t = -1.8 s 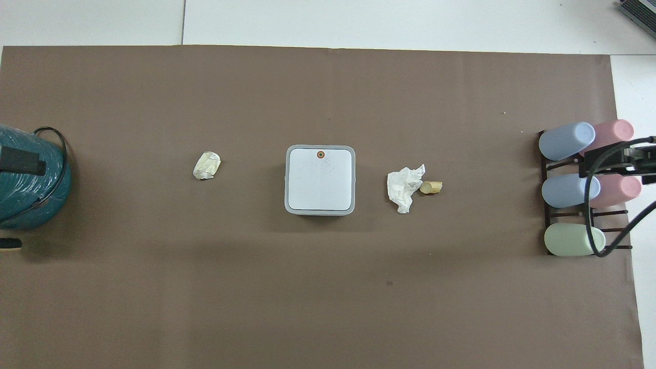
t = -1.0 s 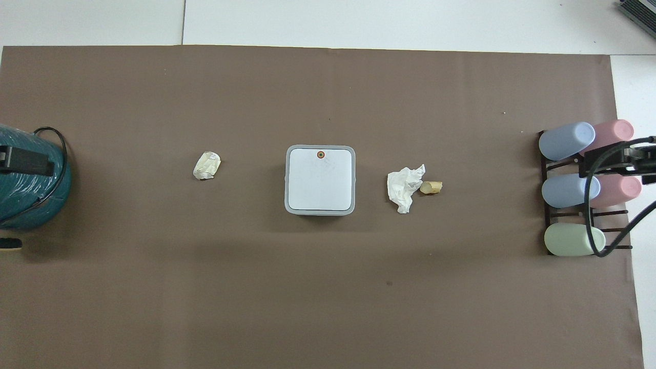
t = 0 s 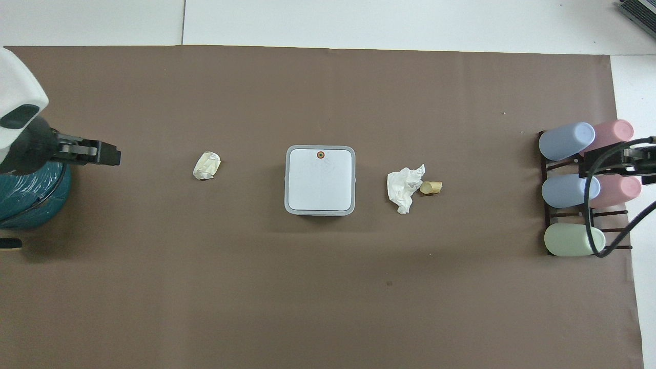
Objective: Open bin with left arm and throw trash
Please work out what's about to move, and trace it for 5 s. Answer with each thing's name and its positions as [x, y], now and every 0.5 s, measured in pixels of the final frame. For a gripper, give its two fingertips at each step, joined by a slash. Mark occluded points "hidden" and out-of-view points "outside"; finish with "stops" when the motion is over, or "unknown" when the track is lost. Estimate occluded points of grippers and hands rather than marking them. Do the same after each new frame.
robot's left gripper: [120, 155]/[92, 152] [221, 143]/[221, 143] [295, 130]/[294, 129] [318, 154]/[318, 154] [324, 159]/[324, 159] [319, 163]/[318, 162] [287, 198]/[286, 198] [247, 198]/[221, 200] [235, 179]/[188, 185] [215, 170]/[170, 174] [206, 158]/[165, 158]

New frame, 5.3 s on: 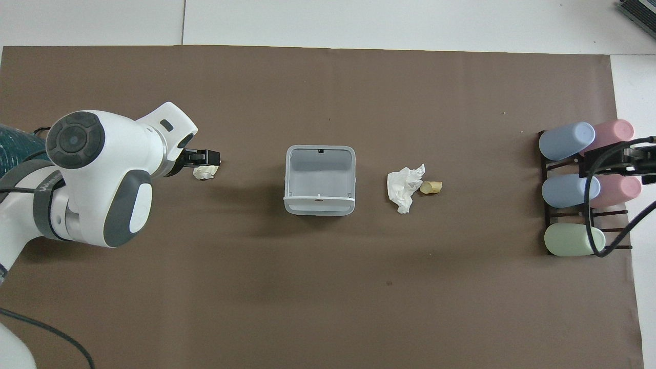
small cream paper wad: [207, 166] [207, 166] [207, 166] [203, 165] [217, 156] [270, 156] [317, 172] [331, 190] stops
crumpled white tissue: [405, 188] [405, 188] [405, 188] [405, 188] [405, 187] [408, 177] [402, 161] [381, 155] [348, 158] [315, 178] [310, 181]
robot's left gripper: [211, 159]/[171, 159] [206, 156]/[169, 157] [215, 161]/[183, 160] [203, 158]/[199, 158] [217, 149]/[216, 149] [270, 147]/[269, 147] [325, 168]/[322, 167] [341, 176]/[310, 172] [277, 168]/[233, 164] [210, 180]/[159, 179] [176, 184]/[123, 182]
robot's right gripper: [643, 176]/[584, 170] [643, 176]/[584, 170] [586, 153]/[532, 156] [453, 153]/[413, 159] [425, 178]/[402, 183] [415, 169]/[414, 169] [413, 151]/[412, 151] [397, 147]/[396, 147] [348, 147]/[348, 147] [339, 159]/[322, 149] [422, 132]/[387, 124]

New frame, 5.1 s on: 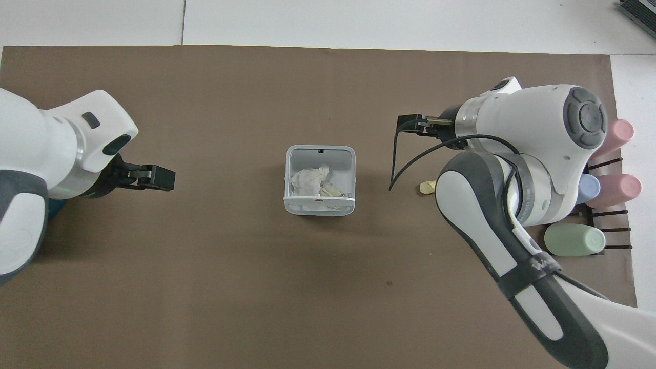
small tan cork-like scrap: [430, 188] [430, 188] [433, 184] [431, 172] [374, 144] hidden hidden [339, 167] stops
robot's left gripper: [162, 183]/[109, 180] [85, 174]/[27, 174] [66, 160]/[8, 163] [42, 168]/outside [46, 181]/outside [44, 180]/outside [46, 170]/outside stops
robot's right gripper: [438, 133]/[401, 128] [460, 175]/[427, 183] [447, 183]/[428, 188] [435, 176]/[432, 176] [370, 151]/[368, 150] [317, 173]/[315, 172] [329, 179]/[304, 166] [409, 128]/[369, 117] [547, 122]/[496, 117] [617, 158]/[560, 152] [629, 163]/[568, 161]

